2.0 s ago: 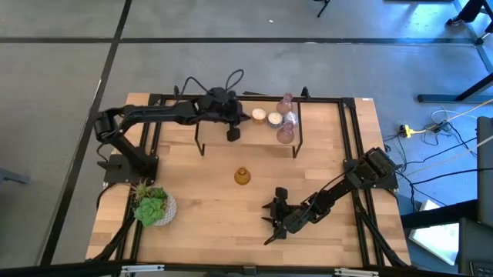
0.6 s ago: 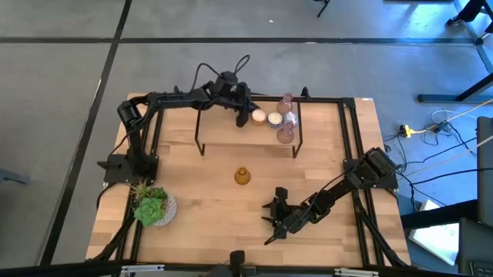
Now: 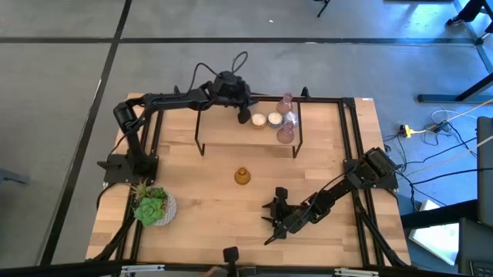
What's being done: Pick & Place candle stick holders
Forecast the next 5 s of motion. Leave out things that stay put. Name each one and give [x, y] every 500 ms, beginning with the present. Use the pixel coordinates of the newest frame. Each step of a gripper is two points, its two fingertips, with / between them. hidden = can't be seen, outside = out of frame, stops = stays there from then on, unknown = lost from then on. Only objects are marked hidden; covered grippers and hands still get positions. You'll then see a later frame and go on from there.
robot's left gripper: [259, 103]/[259, 103] [247, 122]/[247, 122] [218, 195]/[218, 195] [219, 189]/[219, 189] [230, 185]/[230, 188] [226, 191]/[225, 195] [230, 170]/[230, 174] [238, 172]/[238, 174] [236, 172]/[236, 173] [235, 170]/[235, 170] [236, 176]/[236, 178]

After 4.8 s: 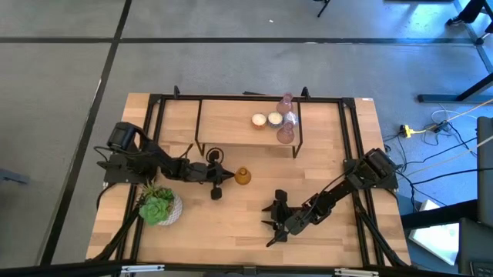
amber glass candlestick holder: [243, 176] [243, 176] [243, 176] [247, 177] [250, 178] [253, 178] [253, 183] [254, 187] [254, 184] [255, 186] [255, 189]
robot's left gripper: [236, 175]/[236, 176] [236, 172]/[236, 179] [238, 163]/[239, 172] [245, 170]/[246, 179] [252, 172]/[252, 181] [258, 172]/[259, 181] [260, 173]/[261, 182] [260, 183]/[258, 195] [262, 175]/[262, 187] [264, 178]/[264, 190] [264, 183]/[264, 195]

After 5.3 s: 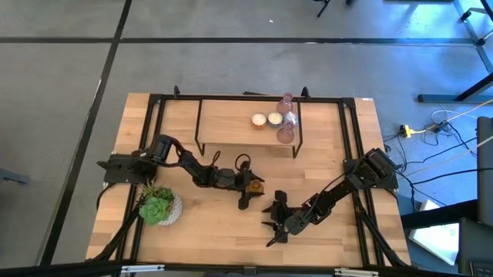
amber glass candlestick holder: [256, 189] [257, 190] [257, 193] [255, 196] [246, 173] [240, 143] [237, 118] stops
robot's left gripper: [264, 182]/[264, 194] [267, 186]/[266, 195] [267, 190]/[266, 196] [266, 193]/[265, 199] [261, 180]/[260, 187] [247, 124]/[247, 131] [246, 110]/[246, 116] [246, 107]/[247, 113] [247, 109]/[247, 114] stops

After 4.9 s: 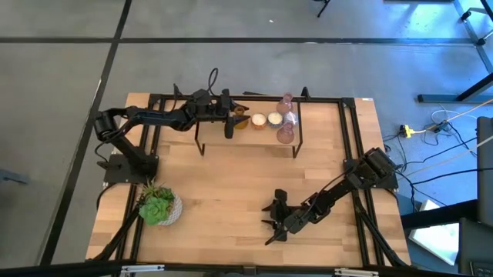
robot's left gripper: [249, 109]/[250, 117] [250, 109]/[251, 116] [251, 108]/[252, 116] [254, 108]/[255, 115] [259, 108]/[260, 116] [255, 107]/[256, 114] [246, 102]/[246, 113] [239, 131]/[239, 131] [241, 127]/[241, 127] stops

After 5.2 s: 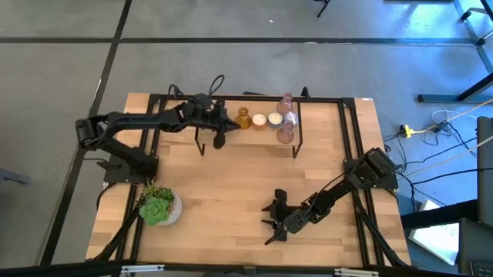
robot's left gripper: [241, 127]/[241, 127] [233, 139]/[233, 139] [228, 151]/[228, 151] [231, 148]/[231, 148] [230, 149]/[230, 149] [230, 149]/[230, 149] [229, 157]/[229, 157] [224, 165]/[224, 165] stops
robot's right gripper: [261, 220]/[262, 210] [261, 220]/[262, 210] [272, 194]/[275, 184] [301, 132]/[306, 126] [302, 118]/[307, 113] [301, 120]/[306, 114] [300, 132]/[304, 126] [305, 165]/[306, 160] [306, 203]/[305, 198] [305, 196]/[305, 196] [301, 169]/[301, 169]

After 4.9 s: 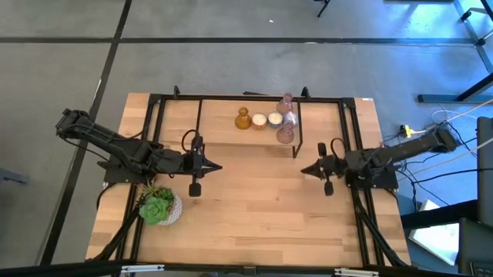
robot's left gripper: [222, 168]/[222, 168] [222, 165]/[222, 165] [223, 168]/[223, 168] [213, 164]/[213, 164] [196, 156]/[196, 156] stops
robot's right gripper: [301, 173]/[301, 172] [303, 163]/[303, 163] [305, 161]/[305, 161] stops

